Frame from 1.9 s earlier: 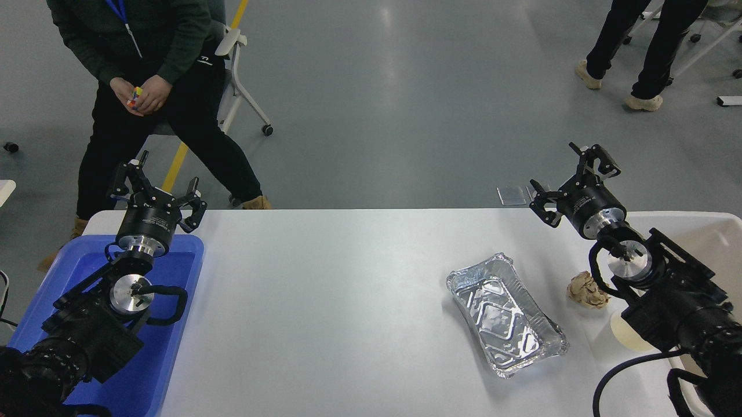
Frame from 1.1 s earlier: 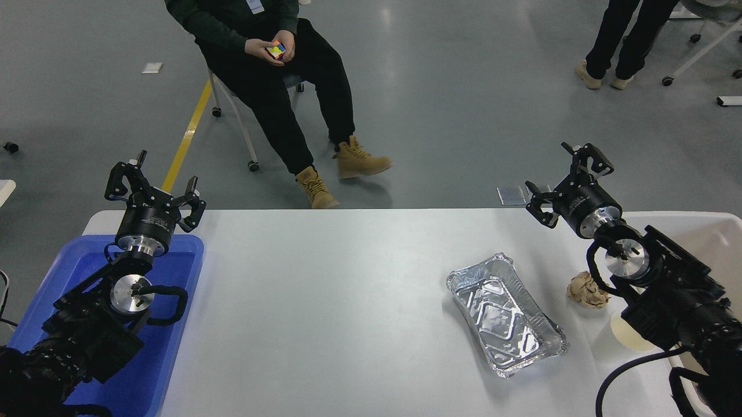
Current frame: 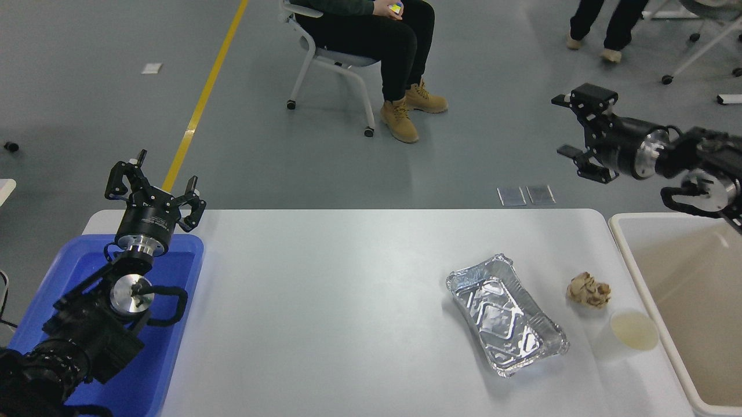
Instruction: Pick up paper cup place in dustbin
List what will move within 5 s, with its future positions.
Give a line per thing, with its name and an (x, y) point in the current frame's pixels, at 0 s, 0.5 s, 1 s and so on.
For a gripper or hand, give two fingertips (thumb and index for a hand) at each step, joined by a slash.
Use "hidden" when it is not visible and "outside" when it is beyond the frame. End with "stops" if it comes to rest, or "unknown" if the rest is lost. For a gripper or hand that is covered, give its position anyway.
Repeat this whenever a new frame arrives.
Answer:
white paper cup: (624, 336) (624, 336) (624, 336) (624, 336) (624, 336) (624, 336) (624, 336) (624, 335) (626, 334) (640, 322) (676, 275)
multicoloured puzzle cube: (395, 8) (446, 13) (493, 23) (544, 43) (591, 72) (604, 87) (614, 93) (650, 107) (702, 111) (740, 97) hidden
right gripper: (553, 101)/(559, 149) (570, 181)/(568, 205) (595, 248)/(593, 261) (615, 280)/(618, 294) (619, 290)/(624, 305) (618, 303)/(623, 316) (621, 315)/(626, 327) (627, 321)/(632, 334) (632, 323)/(637, 335) (650, 303)/(655, 320) (702, 246)/(699, 270)
left hand: (394, 3)/(399, 16) (443, 8)/(447, 21) (488, 17)/(494, 31) (540, 37)/(546, 52) (589, 65)/(592, 81) (603, 79)/(602, 97) (614, 83)/(606, 100) (649, 96)/(638, 113) (701, 99)/(693, 119) (740, 82)/(737, 103) (741, 77)/(740, 94)
right hand: (399, 2)/(399, 14) (447, 6)/(450, 20) (494, 15)/(497, 29) (546, 34)/(547, 51) (594, 63)/(593, 81) (612, 80)/(605, 99) (626, 87)/(612, 105) (661, 102)/(644, 120) (689, 115)/(671, 134) outside outside

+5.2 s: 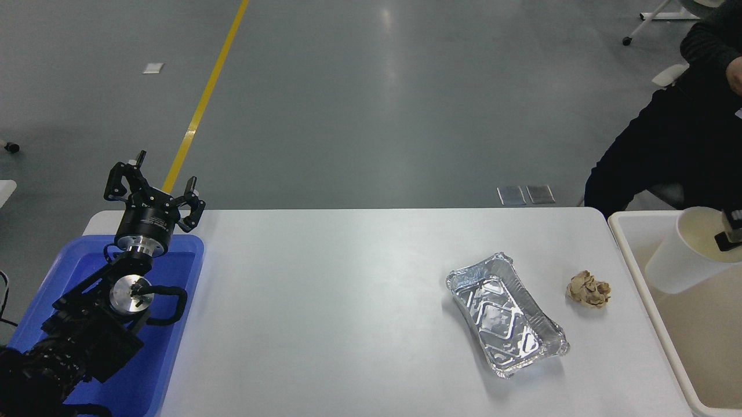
white paper cup: (692, 250) (725, 192) hidden hidden hidden hidden hidden hidden hidden hidden hidden
right gripper: (726, 218)/(719, 243) outside outside outside outside (730, 279)/(714, 345) (725, 271)/(713, 342) outside (719, 110)/(722, 120) (644, 140)/(644, 149) (575, 188)/(571, 200)

